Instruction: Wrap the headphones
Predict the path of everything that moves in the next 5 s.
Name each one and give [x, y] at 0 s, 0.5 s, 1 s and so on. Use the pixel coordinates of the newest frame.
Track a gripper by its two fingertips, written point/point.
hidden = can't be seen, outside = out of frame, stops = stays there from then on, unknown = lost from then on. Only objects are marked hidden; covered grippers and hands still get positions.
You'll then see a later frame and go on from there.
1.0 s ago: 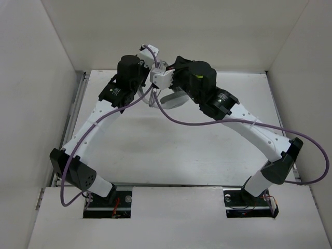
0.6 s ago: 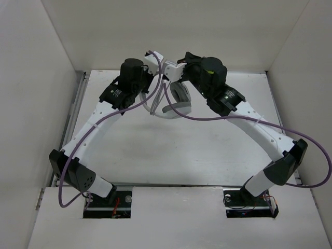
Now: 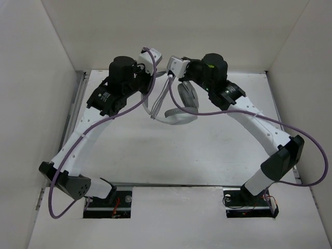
white and grey wired headphones: [170, 99] [174, 104] [174, 107] [172, 101] [172, 103] [174, 107] [176, 111] stops
robot's left gripper: [153, 77]/[155, 79] [159, 84]/[161, 85] [160, 87]/[162, 89] [157, 83]/[159, 84] [152, 94]/[154, 95] [154, 104]/[156, 105] [159, 102]/[163, 103] [153, 101]/[166, 104] [132, 71]/[153, 75] [60, 104]/[86, 101] [43, 129]/[67, 120]
robot's right gripper: [183, 60]/[184, 57] [189, 73]/[191, 69] [196, 85]/[197, 79] [206, 94]/[208, 89] [212, 93]/[215, 88] [223, 89]/[228, 84] [228, 88]/[234, 84] [230, 90]/[237, 85] [237, 100]/[247, 95] [264, 108]/[283, 110] [287, 120]/[310, 126]

